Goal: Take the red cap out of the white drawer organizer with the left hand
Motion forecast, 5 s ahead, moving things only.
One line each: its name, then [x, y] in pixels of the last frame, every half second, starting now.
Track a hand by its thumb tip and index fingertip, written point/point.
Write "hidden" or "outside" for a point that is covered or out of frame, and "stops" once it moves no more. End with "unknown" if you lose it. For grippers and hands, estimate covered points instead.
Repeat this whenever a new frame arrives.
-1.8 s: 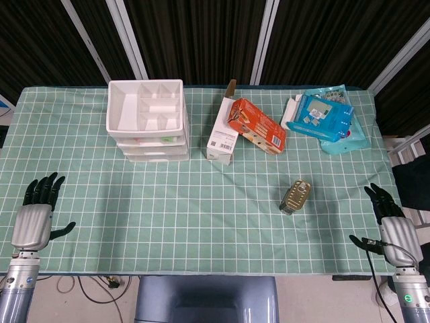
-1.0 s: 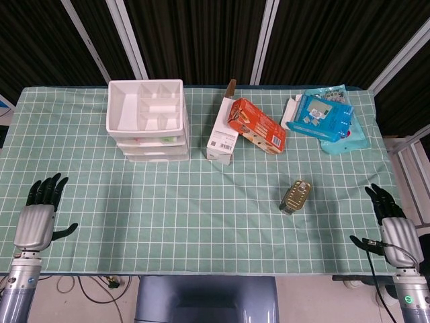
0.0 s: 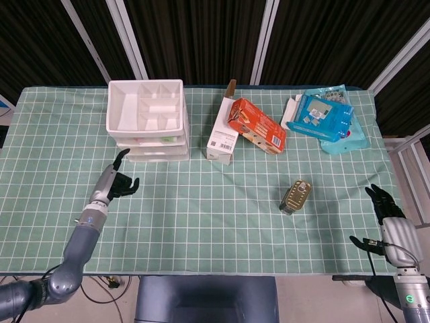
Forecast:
red cap: [138, 140] [138, 140] [138, 140] [138, 140] [141, 140] [142, 141] [142, 141] [142, 141] [142, 141] [142, 146] [144, 155]
clear plastic drawer: [150, 131] [150, 131] [150, 131] [150, 131] [152, 131] [153, 133] [153, 134] [153, 134] [153, 134] [154, 138] [155, 145]
left hand: [138, 179]/[128, 150] [156, 171]/[146, 145] [164, 168]/[155, 143] [167, 166]/[160, 143] [171, 166]/[165, 144] [169, 172]/[166, 149] [163, 179]/[162, 154] [153, 171]/[154, 143] [144, 164]/[146, 141] [142, 167]/[145, 148] [142, 174]/[145, 158]

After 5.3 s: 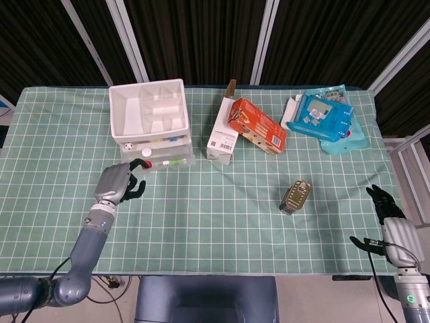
red cap: [146, 164] [147, 170] [147, 170] [147, 170] [147, 170] [147, 170] [148, 171] stops
left hand: [144, 182]/[148, 166] [142, 187]/[148, 173] [146, 182]/[148, 158] [135, 168]/[144, 148] [138, 169]/[149, 150] [139, 174]/[150, 157] [141, 174]/[150, 160] [141, 175]/[150, 161] [140, 176]/[150, 163] [143, 176]/[152, 164] [146, 175]/[153, 166]

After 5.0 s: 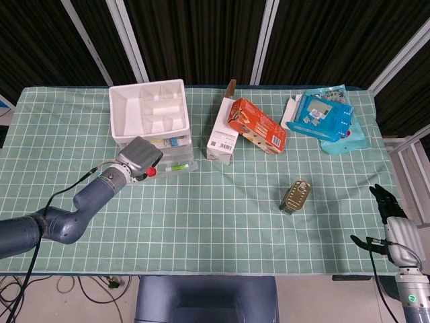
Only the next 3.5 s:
red cap: [151, 172] [151, 171] [153, 162] [161, 177] [156, 211] [151, 221] [147, 227] [147, 227]
left hand: [146, 175]/[153, 166] [146, 174]/[152, 166] [148, 165]/[155, 157] [156, 181]/[164, 172] [150, 214]/[158, 206] [146, 224]/[154, 217] [142, 230]/[150, 222] [144, 225]/[163, 203]

